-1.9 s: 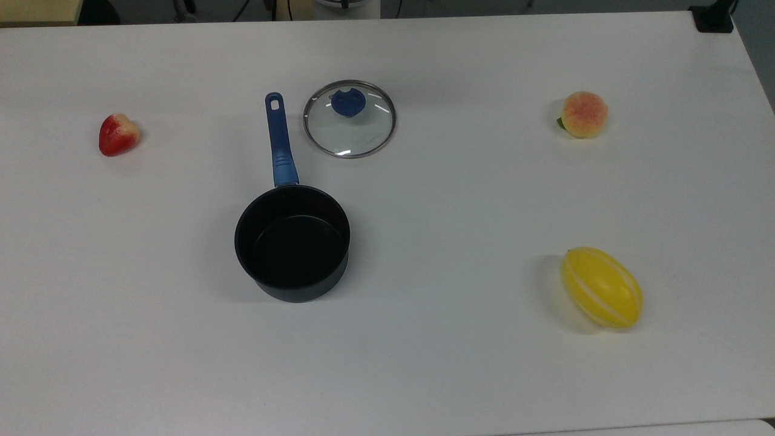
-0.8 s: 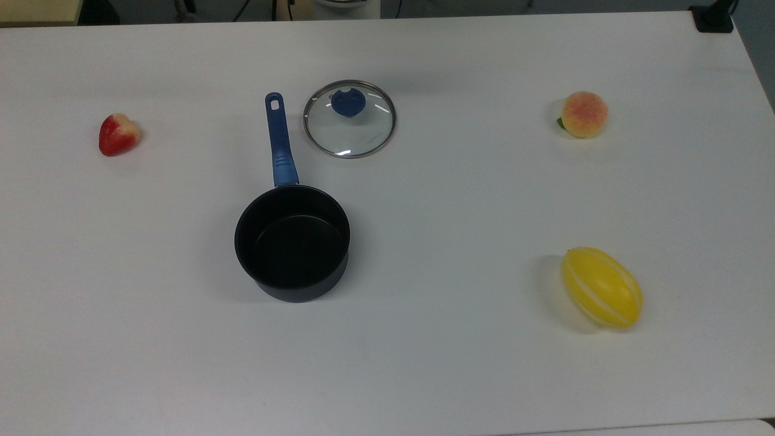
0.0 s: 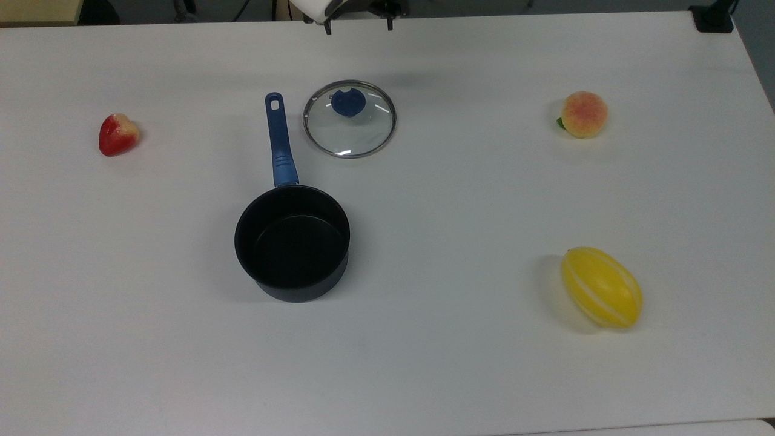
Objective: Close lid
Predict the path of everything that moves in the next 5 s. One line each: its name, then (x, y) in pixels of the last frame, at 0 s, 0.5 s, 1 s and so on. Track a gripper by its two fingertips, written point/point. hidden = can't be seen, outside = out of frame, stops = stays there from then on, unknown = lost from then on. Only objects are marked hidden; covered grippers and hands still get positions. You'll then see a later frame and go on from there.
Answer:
glass lid with blue knob: (350, 119) (350, 119) (350, 119) (350, 119) (350, 119) (350, 119) (347, 119) (352, 114) (372, 92) (393, 74) (367, 84)
gripper: (331, 31)/(387, 26) (337, 58)/(389, 54) (337, 86)/(387, 84) (335, 95)/(383, 93) (327, 98)/(374, 97) (323, 104)/(370, 103) (329, 107)/(362, 106) (332, 104)/(365, 102) (355, 77)/(388, 74) (372, 55)/(410, 51) (340, 62)/(384, 60)

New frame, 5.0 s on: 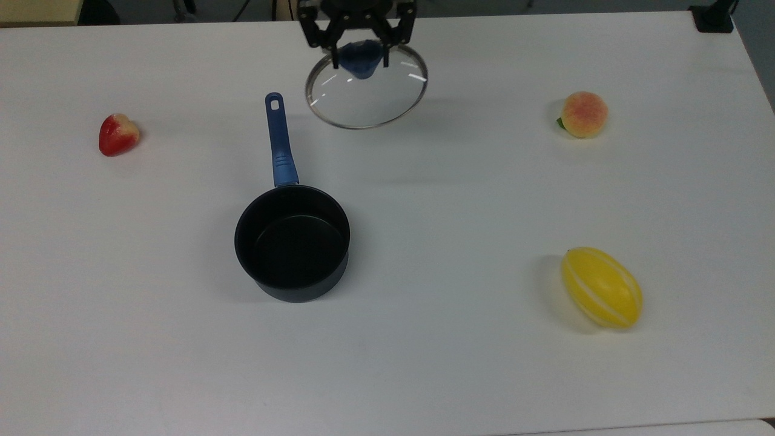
glass lid with blue knob: (366, 85) (310, 138) (296, 184) (291, 215) (294, 227) stops
gripper: (339, 63)/(383, 61) (281, 116)/(325, 118) (269, 162)/(312, 165) (264, 191)/(307, 196) (271, 204)/(312, 208) (270, 209)/(311, 213) (267, 212)/(308, 215) (256, 212)/(315, 217) (249, 196)/(312, 204) (259, 88)/(322, 107) outside/(346, 8)

